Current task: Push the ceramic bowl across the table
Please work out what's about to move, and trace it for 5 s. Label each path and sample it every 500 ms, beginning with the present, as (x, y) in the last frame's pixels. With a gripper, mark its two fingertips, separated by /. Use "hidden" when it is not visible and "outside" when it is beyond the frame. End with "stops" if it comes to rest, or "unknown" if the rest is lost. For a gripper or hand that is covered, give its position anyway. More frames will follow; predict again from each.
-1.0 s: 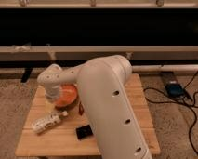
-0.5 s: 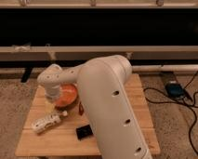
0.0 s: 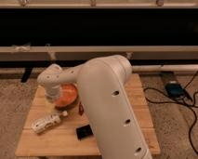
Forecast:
robot's right gripper: (49, 114)/(58, 98) (49, 114)/(58, 98) (49, 114)/(58, 98) (48, 114)/(58, 98) (48, 114)/(58, 98) (48, 114)/(58, 98) (48, 114)/(58, 98) (48, 104)/(57, 89) (50, 103)/(58, 88) (53, 103)/(61, 88) (59, 100)/(67, 85)

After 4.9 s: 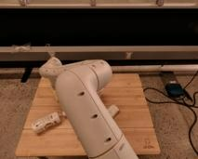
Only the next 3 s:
orange ceramic bowl: hidden hidden hidden (72, 81) (73, 80) (74, 78) (74, 78)
robot's right gripper: (58, 101)/(66, 86) (62, 97)/(70, 83) (65, 94)/(74, 80) (69, 92)/(77, 78) (65, 93)/(73, 79) (61, 91)/(69, 77) (61, 91)/(69, 76)

